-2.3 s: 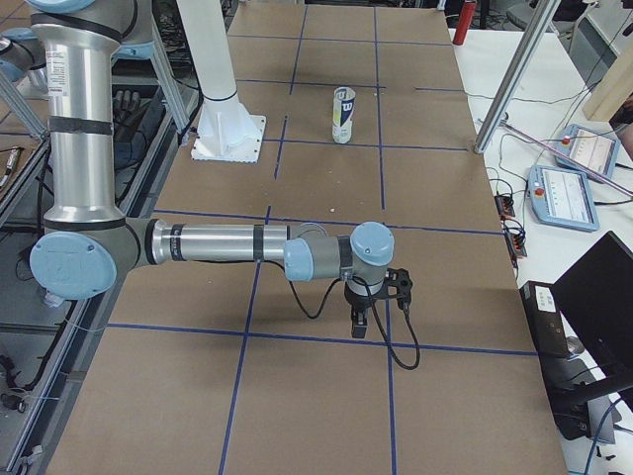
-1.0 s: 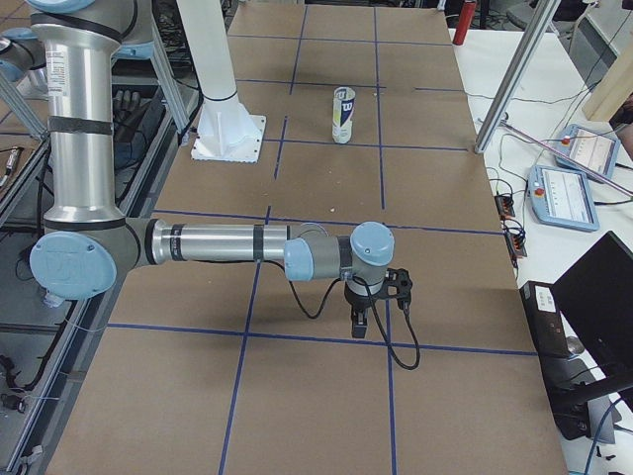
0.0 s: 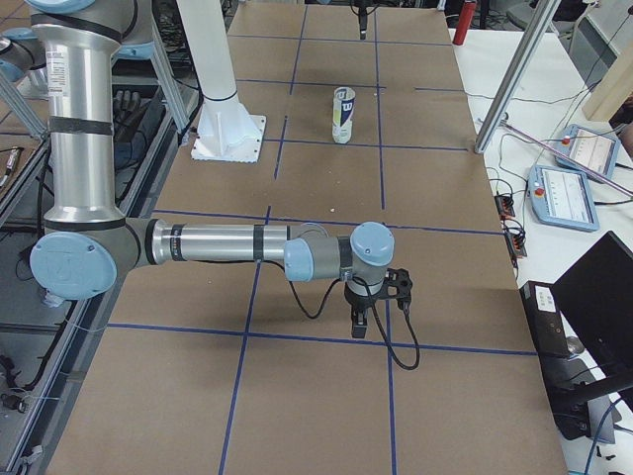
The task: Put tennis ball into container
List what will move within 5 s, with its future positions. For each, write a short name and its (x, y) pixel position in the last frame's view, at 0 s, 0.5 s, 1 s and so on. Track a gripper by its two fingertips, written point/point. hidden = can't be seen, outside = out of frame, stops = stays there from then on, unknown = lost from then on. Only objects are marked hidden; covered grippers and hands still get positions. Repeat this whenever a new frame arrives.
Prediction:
robot's left gripper: (359, 35)/(359, 42) (350, 70)/(353, 79) (342, 86)/(344, 97) (340, 92)/(342, 104) (338, 95)/(340, 107) (338, 97)/(339, 108) (340, 98)/(341, 107) (350, 79)/(352, 86) (344, 70)/(351, 75) (342, 81)/(353, 86) (342, 89)/(354, 95)

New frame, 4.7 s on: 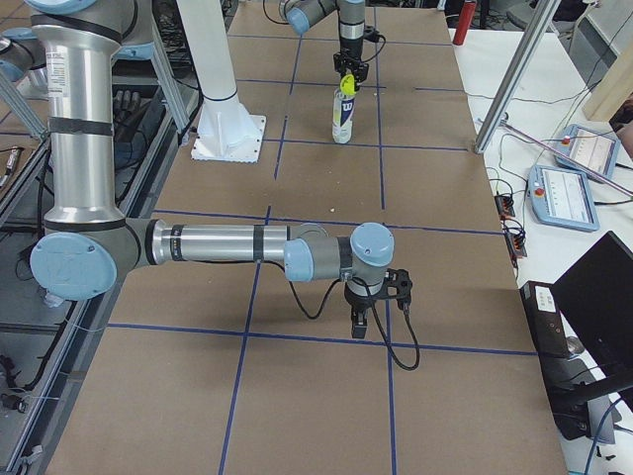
yellow tennis ball: (349, 85) (348, 87) (347, 90) (346, 94) stops
robot's left gripper: (342, 87)/(354, 92) (342, 89)/(353, 95) (340, 89)/(352, 95) (337, 86)/(354, 95) (337, 83)/(353, 92) (350, 59)/(357, 69) (364, 26)/(364, 38) outside/(359, 8) outside outside outside

